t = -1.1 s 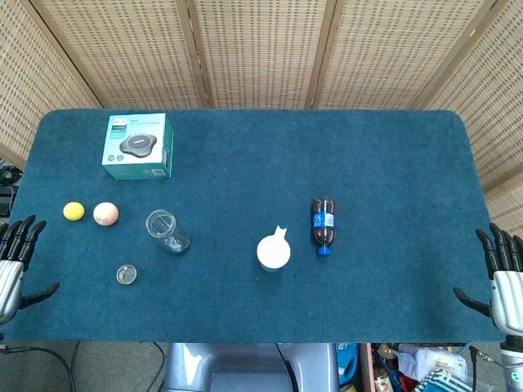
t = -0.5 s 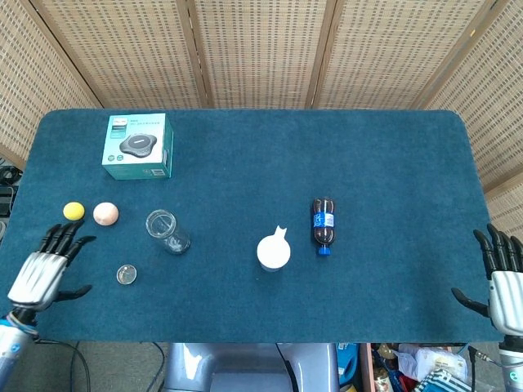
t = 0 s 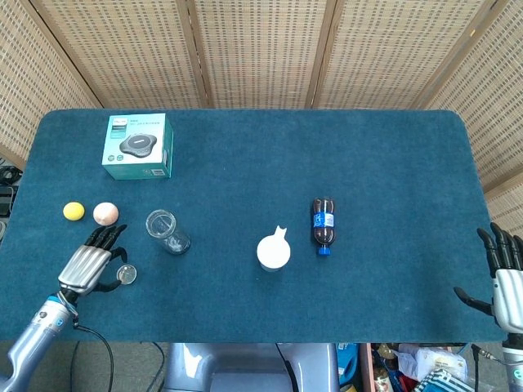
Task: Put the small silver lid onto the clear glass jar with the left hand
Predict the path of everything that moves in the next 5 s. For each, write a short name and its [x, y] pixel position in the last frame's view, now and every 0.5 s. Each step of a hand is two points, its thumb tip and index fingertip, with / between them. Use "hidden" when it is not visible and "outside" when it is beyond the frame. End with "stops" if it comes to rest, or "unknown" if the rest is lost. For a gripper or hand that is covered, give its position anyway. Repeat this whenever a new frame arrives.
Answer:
small silver lid: [127, 274] [127, 274] [127, 274] [127, 273] [124, 264] [130, 243] [152, 219] [158, 217] [160, 222] stops
left robot hand: [120, 282]/[125, 261] [123, 278]/[126, 265] [125, 276]/[127, 268] [126, 275]/[126, 270] [124, 265]/[124, 262] [129, 244]/[129, 240] [151, 219]/[151, 215] [155, 217]/[155, 213] [158, 219]/[161, 209] [159, 220]/[176, 182] [157, 226]/[174, 174]

